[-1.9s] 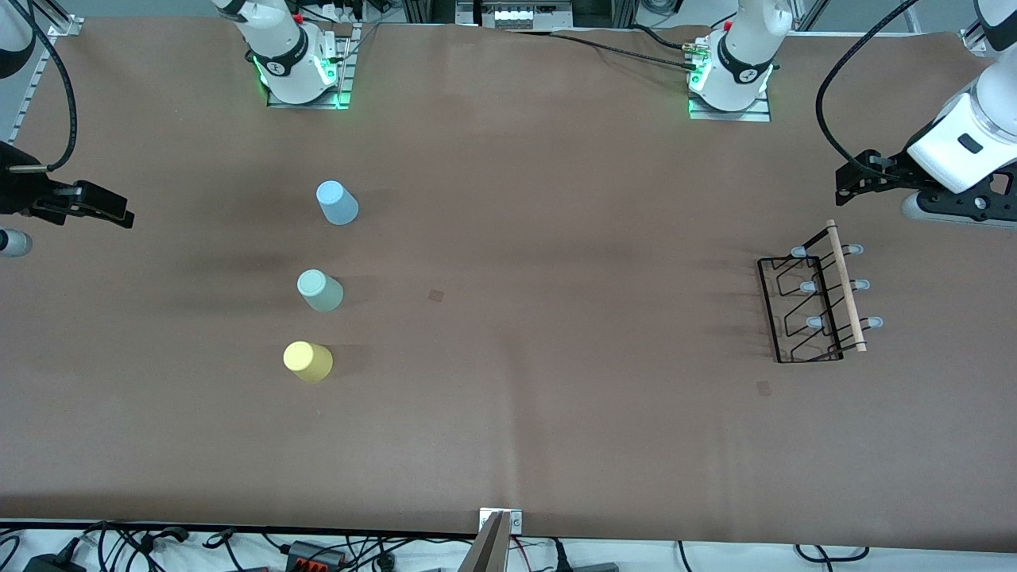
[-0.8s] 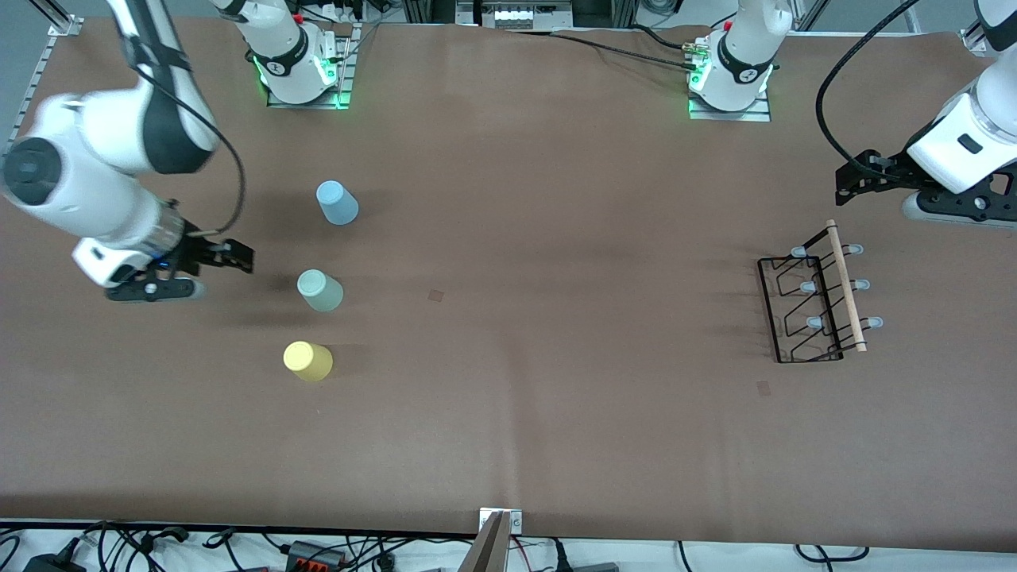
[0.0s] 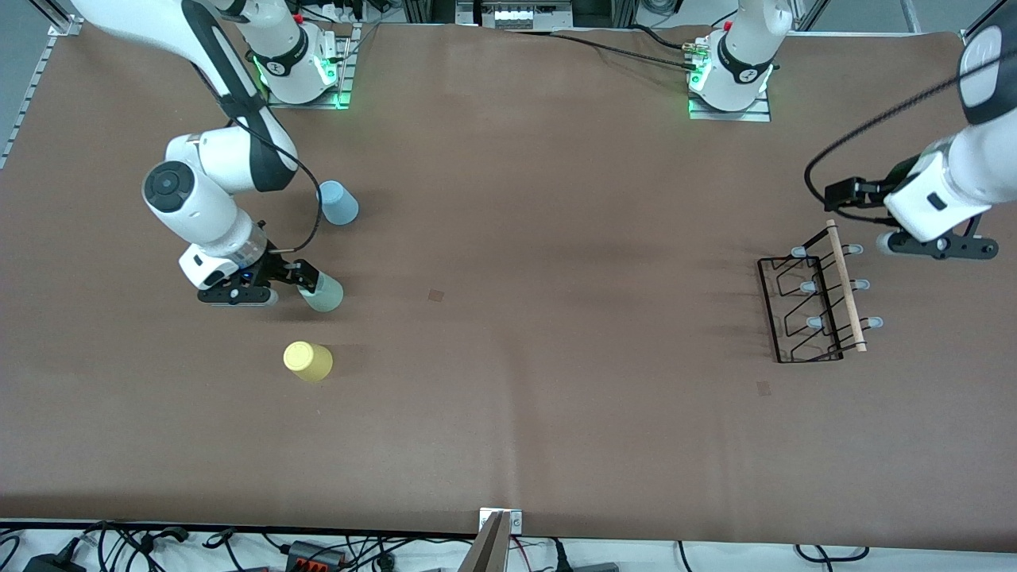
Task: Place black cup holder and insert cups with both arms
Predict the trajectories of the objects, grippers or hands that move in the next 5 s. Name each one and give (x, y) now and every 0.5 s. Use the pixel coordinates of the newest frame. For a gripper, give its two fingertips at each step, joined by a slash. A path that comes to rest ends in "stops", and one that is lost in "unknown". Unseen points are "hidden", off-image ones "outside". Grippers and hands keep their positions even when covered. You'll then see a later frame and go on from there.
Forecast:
black wire cup holder with wooden handle: (815, 299) (815, 299) (816, 299) (817, 300) (818, 300) (796, 287) (698, 269) (592, 251) (561, 246) (538, 242) (526, 240)
pale green cup: (319, 289) (319, 289) (316, 288) (309, 286) (301, 283) (276, 251) (267, 237) (261, 225) (265, 223) (271, 222) (291, 218)
robot's left gripper: (829, 205)/(887, 209) (856, 276)/(910, 275) (835, 301)/(872, 300) (834, 296)/(853, 295) (841, 296)/(850, 296) (815, 280)/(825, 281) (694, 260)/(703, 261) (592, 240)/(601, 240) (529, 236)/(537, 236) (519, 231)/(527, 232) (512, 234)/(536, 235)
robot's right gripper: (268, 290)/(310, 290) (286, 292)/(327, 291) (295, 288)/(335, 288) (300, 289)/(329, 289) (281, 280)/(313, 279) (252, 244)/(287, 244) (235, 219)/(271, 218) (236, 217)/(272, 215) (235, 215)/(271, 213) (236, 213)/(273, 213) (265, 208)/(299, 213)

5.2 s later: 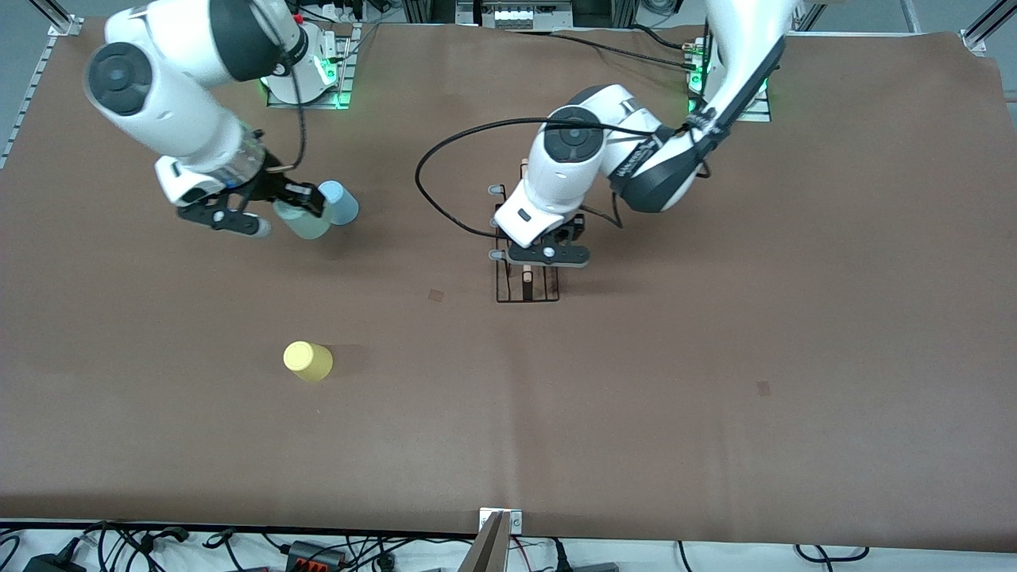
pale green cup: (303, 216) (381, 184) (459, 166) (483, 175) (490, 182) (498, 196) stops
robot's left gripper: (514, 240)/(549, 241) (589, 235)/(643, 231) (721, 242)/(783, 245) (804, 231)/(871, 244) (816, 236)/(882, 250) (814, 234)/(880, 248) (813, 234)/(878, 248) stops
robot's right gripper: (283, 205)/(316, 213) (364, 171)/(396, 183) (449, 148)/(477, 162) (471, 162)/(498, 176) (478, 169)/(505, 182) (469, 176)/(506, 195) (361, 229)/(404, 243) (260, 286)/(305, 287) (268, 343)/(311, 340) (288, 356)/(329, 353) (277, 367)/(319, 364)

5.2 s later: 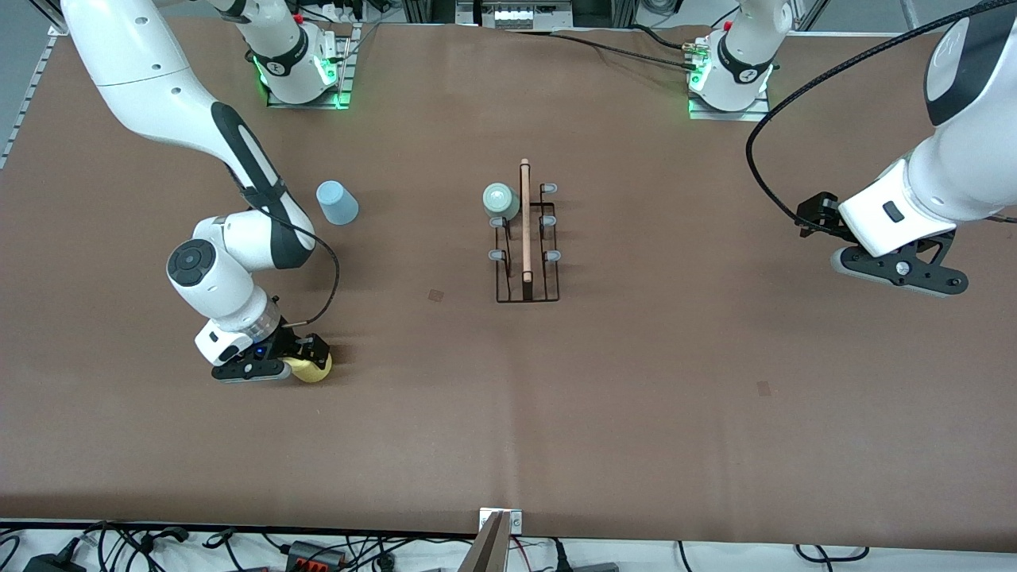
yellow cup: (308, 361) (305, 356) (330, 312) (389, 278) (457, 266) (494, 263) stops
robot's left gripper: (806, 231)/(871, 246) (805, 231)/(870, 246) (805, 231)/(870, 247) (805, 232)/(870, 247) (805, 232)/(870, 247) (804, 230)/(867, 247) (812, 240)/(874, 251) (823, 207)/(889, 218) stops
robot's right gripper: (280, 369)/(321, 366) (288, 370)/(318, 367) (284, 314)/(319, 315) (417, 251)/(450, 259) (468, 256)/(500, 263) (479, 257)/(512, 264) (440, 264)/(486, 275) (223, 248)/(278, 262) (22, 195)/(85, 212) (61, 204)/(121, 212) (113, 214)/(175, 215)

